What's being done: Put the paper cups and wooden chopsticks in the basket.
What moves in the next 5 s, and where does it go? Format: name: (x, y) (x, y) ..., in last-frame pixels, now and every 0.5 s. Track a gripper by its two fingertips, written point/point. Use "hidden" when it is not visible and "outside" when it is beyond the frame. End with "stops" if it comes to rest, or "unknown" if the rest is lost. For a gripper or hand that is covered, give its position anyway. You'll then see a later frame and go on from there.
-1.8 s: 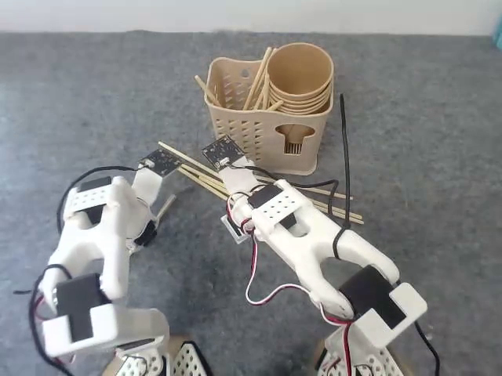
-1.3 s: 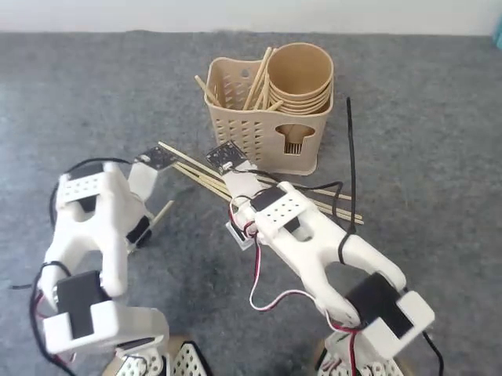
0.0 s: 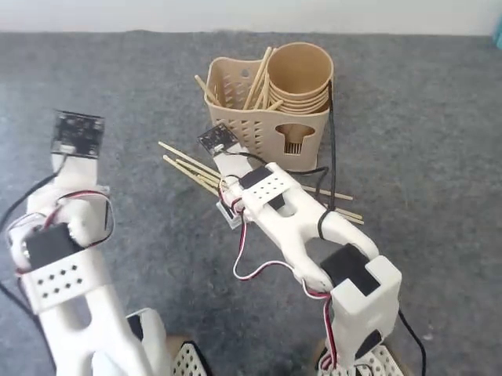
wooden chopstick: hidden (39, 145) (56, 80) (147, 19) (220, 42) (237, 79) (249, 96) stops
wooden chopstick: (220, 196) (222, 206) (206, 207) (271, 145) (334, 119) (336, 117) (314, 100) (278, 71) (242, 43) (245, 64) (247, 84)
left gripper: (69, 215)/(74, 217) (35, 143)/(42, 143) (49, 78)/(57, 73) (122, 5)/(134, 1) (212, 27)/(221, 26) (181, 31)/(230, 32) (151, 71)/(204, 72) (127, 124)/(157, 124) (103, 178)/(109, 177) (106, 177)/(112, 176) (109, 176)/(114, 174)
right gripper: (235, 208)/(241, 204) (233, 224)/(238, 220) (230, 241)/(236, 237) (275, 193)/(283, 189) (315, 170)/(323, 170) (316, 167)/(323, 167) (297, 140)/(305, 140) (268, 98)/(276, 97) (238, 55)/(246, 53) (242, 64)/(255, 62) (246, 73)/(264, 70)

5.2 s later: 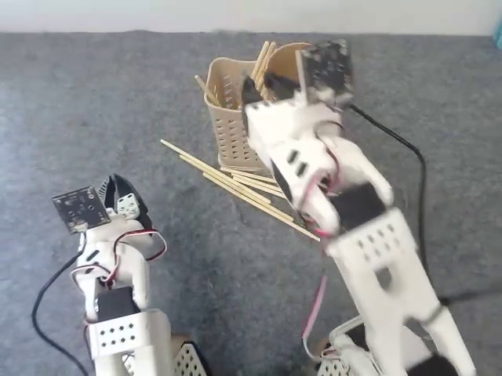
wooden chopstick: (261, 207) (261, 207) (261, 207) (261, 207) (261, 207) (258, 209) (250, 210) (251, 177) (273, 140) (255, 82) (235, 68)
left gripper: (110, 175)/(115, 174) (142, 181)/(160, 178) (166, 186)/(191, 183) (173, 188)/(199, 185) (168, 186)/(194, 183) (166, 184)/(192, 180) (157, 181)/(183, 176) (156, 177)/(182, 171) (165, 178)/(190, 174) (172, 175)/(196, 170) (178, 170)/(201, 165)
right gripper: (247, 77)/(267, 74) (278, 167)/(297, 162) (296, 222)/(315, 215) (292, 222)/(309, 214) (274, 220)/(288, 212) (268, 222)/(275, 217) (263, 232)/(270, 227) (264, 206)/(271, 202) (264, 158)/(277, 156) (244, 91)/(257, 89) (232, 51)/(245, 47)

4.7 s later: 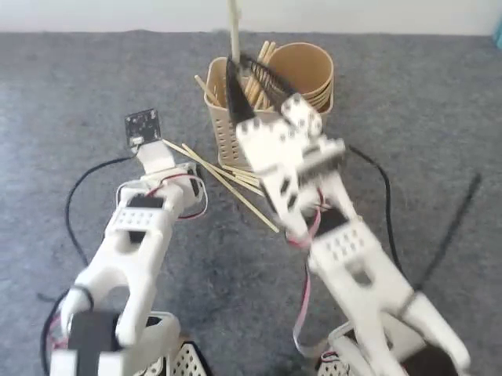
wooden chopstick: (235, 49) (234, 81) (233, 113) (234, 121) stops
wooden chopstick: (217, 170) (217, 170) (217, 170) (217, 171) (204, 180) (194, 189) (192, 194) (189, 199) stops
wooden chopstick: (231, 188) (231, 188) (231, 188) (230, 189) (211, 203) (195, 204) (188, 188) (182, 173) (152, 68) (168, 20) (212, 20)
left gripper: (174, 171)/(198, 166) (181, 169)/(204, 164) (187, 168)/(211, 163) (189, 166)/(211, 161) (187, 168)/(199, 164) (183, 164)/(189, 163) (178, 156)/(185, 154) (174, 147)/(180, 146) (134, 47)/(145, 42) (150, 4)/(162, 3) (199, 0)/(208, 0)
right gripper: (230, 57)/(241, 55) (234, 46)/(247, 42) (238, 35)/(254, 29) (282, 99)/(296, 95) (305, 162)/(317, 160) (306, 183)/(317, 181) (305, 185)/(317, 183) stops

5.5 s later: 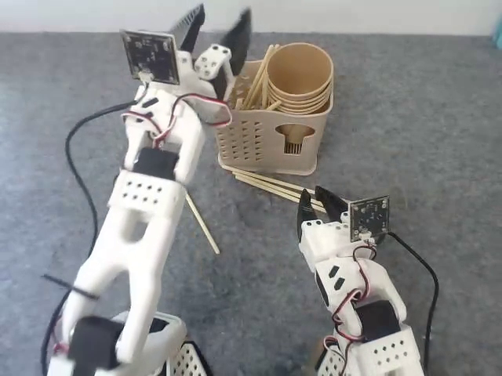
wooden chopstick: (189, 200) (189, 200) (189, 200) (189, 200) (189, 200) (179, 209) (169, 212) (158, 187) (148, 171) (145, 171) (150, 176)
wooden chopstick: (231, 98) (231, 120) stops
left gripper: (202, 4)/(249, 8) (125, 67)/(191, 65) (137, 105)/(189, 102) (149, 143)/(187, 139) (161, 182)/(185, 175) (163, 190)/(177, 187) (162, 191)/(168, 190) (151, 167)/(157, 165) (139, 154)/(145, 151) (134, 156)/(141, 152) (141, 160)/(148, 157)
right gripper: (305, 188)/(317, 186) (315, 186)/(325, 184) (322, 193)/(331, 191) (330, 199)/(337, 197) (337, 205)/(343, 204) (346, 204)/(352, 204) (353, 207)/(360, 207) (353, 216)/(365, 214) (347, 209)/(361, 205) (336, 205)/(352, 198) (332, 206)/(347, 198)

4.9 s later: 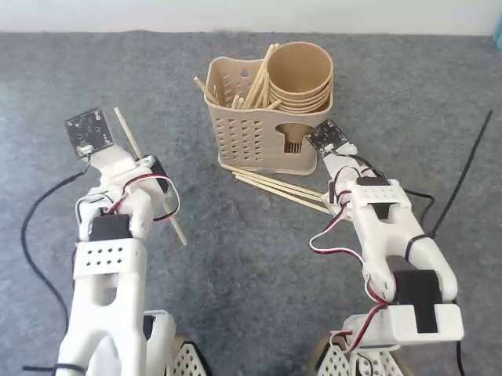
wooden chopstick: (151, 176) (150, 176) (149, 174) (141, 174) (140, 174) (140, 174) (140, 174) (140, 174) (140, 174) (140, 171) (135, 159)
wooden chopstick: (286, 185) (283, 192) (283, 192) (282, 194) (273, 207) (271, 211) (271, 211) (267, 207) (265, 210) stops
wooden chopstick: (297, 193) (296, 201) (296, 201) (294, 203) (283, 220) (281, 229) (282, 230) (282, 228) (287, 228) (286, 210) (292, 171)
wooden chopstick: (300, 201) (299, 209) (299, 207) (298, 208) (283, 231) (274, 233) (272, 233) (272, 233) (269, 240) stops
left gripper: (141, 160)/(148, 157) (140, 160)/(147, 157) (140, 157)/(147, 154) (131, 157)/(139, 154) (129, 157)/(136, 154) (129, 157)/(136, 154) (129, 157)/(136, 154) (129, 157)/(136, 154) (129, 157)/(136, 154) (129, 155)/(136, 152) (123, 143)/(131, 139)
right gripper: (332, 203)/(347, 196) (331, 216)/(345, 207) (341, 202)/(358, 204) (334, 212)/(351, 214) (317, 242)/(335, 243) (308, 236)/(325, 235) (300, 247)/(317, 241) (293, 248)/(308, 241) (294, 246)/(302, 241) (292, 228)/(299, 224) (300, 204)/(308, 201)

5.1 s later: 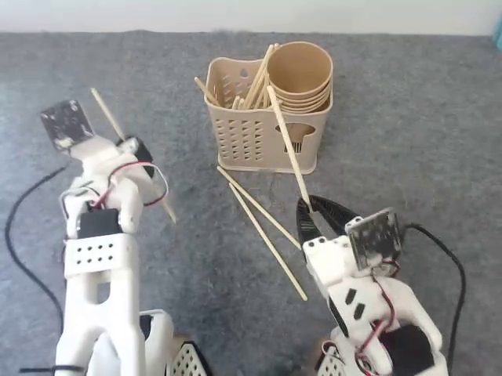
wooden chopstick: (134, 156) (163, 82) (192, 8) (238, 20) (248, 91) (248, 89) (248, 89) (248, 89) hidden hidden (248, 89)
wooden chopstick: (294, 162) (325, 138) (356, 114) (353, 117) (351, 117) (357, 110) (313, 69) (269, 27) (242, 12) (226, 99) (227, 100)
left gripper: (122, 140)/(129, 136) (150, 70)/(160, 68) (179, 0)/(191, 0) (230, 0)/(237, 0) (184, 1)/(234, 5) (152, 89)/(205, 89) (136, 128)/(183, 122) (121, 168)/(162, 155) (122, 165)/(165, 154) (122, 165)/(165, 154) (129, 170)/(171, 160)
right gripper: (302, 199)/(311, 196) (320, 176)/(329, 175) (337, 153)/(347, 154) (336, 156)/(345, 157) (334, 156)/(344, 157) (338, 140)/(348, 142) (301, 85)/(311, 86) (264, 30)/(275, 31) (235, 0)/(245, 0) (234, 0)/(251, 0) (268, 94)/(289, 90)

